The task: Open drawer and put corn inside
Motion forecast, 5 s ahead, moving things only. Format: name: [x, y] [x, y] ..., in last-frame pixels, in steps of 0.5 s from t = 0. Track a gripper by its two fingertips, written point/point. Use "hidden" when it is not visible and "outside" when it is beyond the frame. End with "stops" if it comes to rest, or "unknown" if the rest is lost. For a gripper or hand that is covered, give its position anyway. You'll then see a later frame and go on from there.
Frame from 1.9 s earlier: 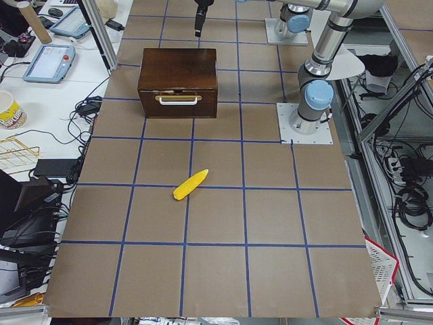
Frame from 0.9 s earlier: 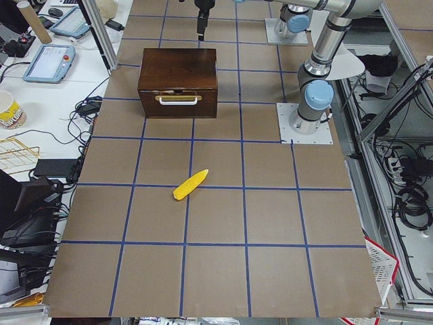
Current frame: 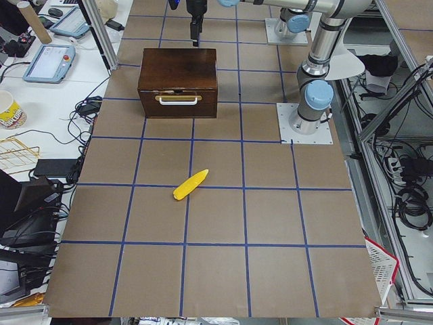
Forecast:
robot's left gripper: [196, 47]/[199, 34] [189, 61]/[193, 46] [184, 85]/[188, 68] [178, 103]/[182, 84] [176, 111]/[180, 93] [177, 114]/[179, 96] [177, 116]/[179, 98] [178, 117]/[179, 99] [178, 118]/[179, 100] [179, 120]/[180, 102] [180, 122]/[181, 104]

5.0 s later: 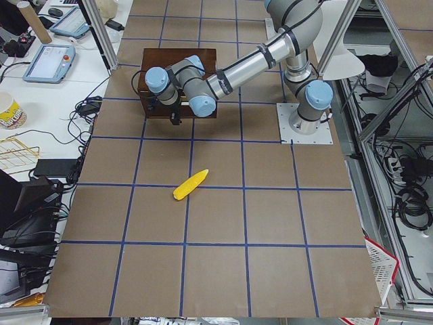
wooden drawer with white handle: [178, 91] [178, 91] [178, 96] [178, 102] [177, 106] [177, 109] stops
robot's left gripper: [180, 122]/[181, 104] [180, 123]/[181, 105] [180, 128]/[181, 110] [180, 133]/[180, 115] [180, 139]/[180, 120] [180, 142]/[180, 123] [179, 142]/[179, 123] [179, 142]/[180, 123] [186, 160]/[190, 141] [182, 182]/[188, 163] [186, 193]/[189, 174]

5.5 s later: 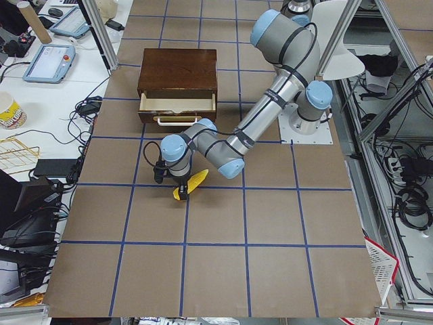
yellow corn cob: [191, 184] [192, 185] [193, 185] [192, 179] [187, 159] [182, 139] [178, 122] [180, 112] [181, 103] [180, 102] [178, 107]
robot's left gripper: [185, 197]/[186, 178] [184, 195]/[184, 176] [184, 191]/[184, 181] [184, 189]/[184, 183] [180, 182]/[180, 176] [171, 152]/[173, 146] [164, 116]/[167, 111] [165, 99]/[167, 94] [169, 101]/[171, 96] [170, 105]/[174, 94] [168, 101]/[174, 86]

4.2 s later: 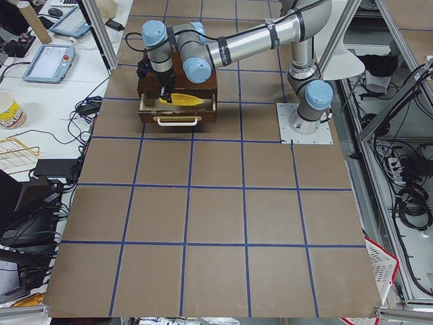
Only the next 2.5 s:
yellow corn cob: [181, 100] [179, 104] [178, 108] stops
robot's left gripper: [170, 102]/[172, 97] [169, 105]/[174, 90] [169, 97]/[175, 82] [181, 68]/[187, 54] [196, 42]/[200, 29] [200, 37]/[204, 24]

